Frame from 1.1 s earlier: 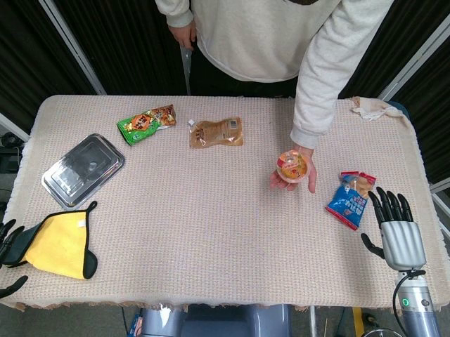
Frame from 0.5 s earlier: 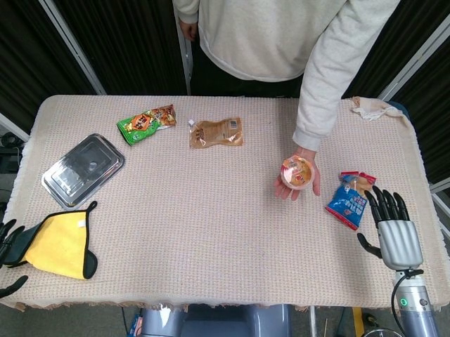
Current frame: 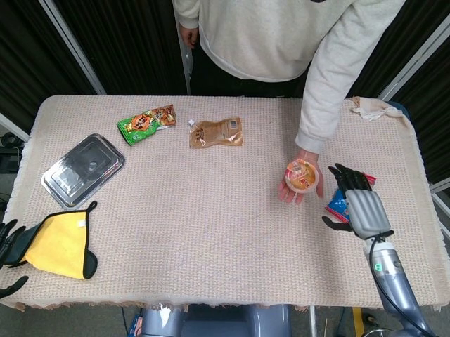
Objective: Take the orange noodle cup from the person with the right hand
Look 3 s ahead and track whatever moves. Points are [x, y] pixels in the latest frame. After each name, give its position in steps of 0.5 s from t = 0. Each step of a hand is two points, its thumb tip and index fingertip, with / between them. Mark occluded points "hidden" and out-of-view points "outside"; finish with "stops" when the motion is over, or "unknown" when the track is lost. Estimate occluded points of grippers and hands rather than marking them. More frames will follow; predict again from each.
orange noodle cup: [302, 176] [299, 180] [296, 181] [294, 179] [312, 187] [344, 205] [335, 225]
right robot hand: [323, 218]/[329, 167] [286, 199]/[285, 149] [290, 202]/[288, 157] [289, 197]/[289, 158] [305, 205]/[308, 169] [335, 223]/[341, 187] [328, 242]/[330, 207]
human hand on the right: [321, 197]/[297, 204] [319, 200]/[292, 207] [316, 201]/[288, 209] stops

